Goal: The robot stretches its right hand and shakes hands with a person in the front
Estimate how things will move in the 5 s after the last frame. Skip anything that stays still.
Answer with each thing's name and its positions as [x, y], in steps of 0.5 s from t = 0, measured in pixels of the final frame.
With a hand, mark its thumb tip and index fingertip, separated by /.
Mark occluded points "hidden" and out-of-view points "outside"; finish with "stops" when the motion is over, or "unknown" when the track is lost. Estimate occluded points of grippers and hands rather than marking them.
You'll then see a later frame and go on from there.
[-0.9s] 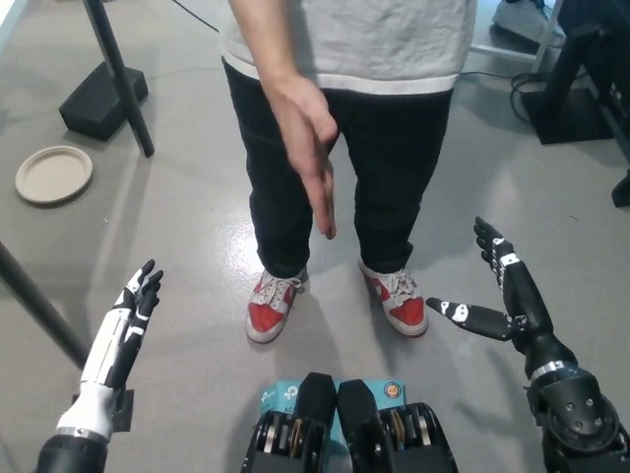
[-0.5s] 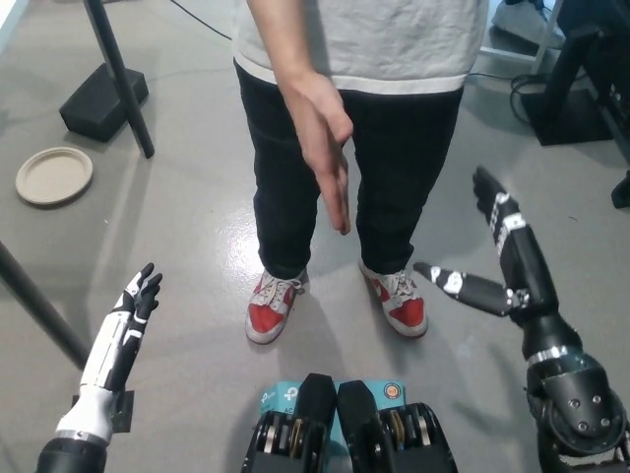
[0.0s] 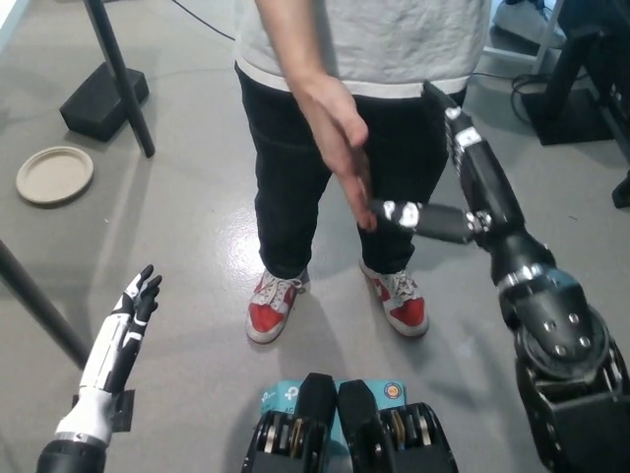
left robot hand: [156, 289]/[151, 266] [156, 289]/[150, 266] [156, 293]/[150, 264] [158, 294]/[150, 259] [160, 291]/[151, 255] [161, 291]/[152, 255] [163, 283]/[154, 248] [164, 267]/[154, 230] [169, 267]/[156, 229] [173, 272]/[159, 234] [174, 271]/[159, 234]
right robot hand: [370, 205]/[426, 83] [340, 177]/[385, 66] [309, 144]/[349, 38] [304, 114]/[335, 23] [307, 77]/[342, 6] [320, 58]/[368, 0] [317, 87]/[345, 9] [320, 104]/[329, 39] [303, 74]/[302, 6] [295, 50]/[312, 11] [308, 116]/[320, 64]
human hand: [361, 140]/[370, 227] [396, 139]/[401, 208] [415, 118]/[426, 144] [413, 110]/[427, 112] [432, 112]/[432, 88] [474, 124]/[471, 71] [432, 115]/[448, 99] [413, 100]/[434, 95] [426, 82]/[437, 60] [454, 59]/[458, 42] [420, 101]/[436, 106]

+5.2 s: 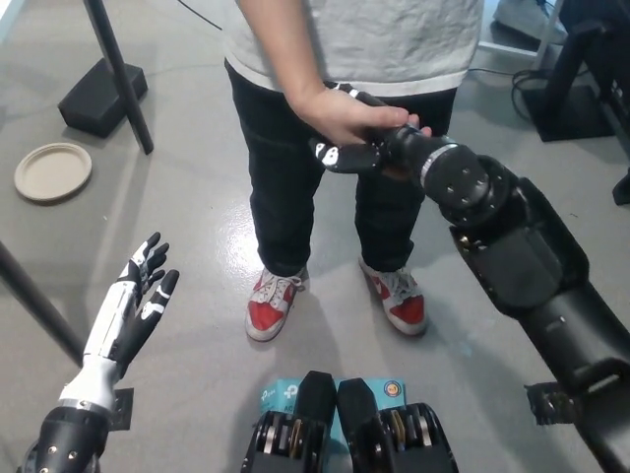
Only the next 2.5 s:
left robot hand: [175, 271]/[159, 234] [174, 260]/[157, 220] [175, 261]/[156, 221] [175, 267]/[157, 227] [159, 274]/[156, 249] [157, 263]/[156, 242]
right robot hand: [313, 143]/[323, 85] [296, 185]/[316, 82] [398, 204]/[437, 82] [428, 279]/[470, 202] [431, 298]/[475, 224] [428, 296]/[472, 223]
human hand: [407, 117]/[427, 131] [396, 139]/[426, 137] [312, 118]/[338, 191] [160, 110]/[160, 140] outside outside

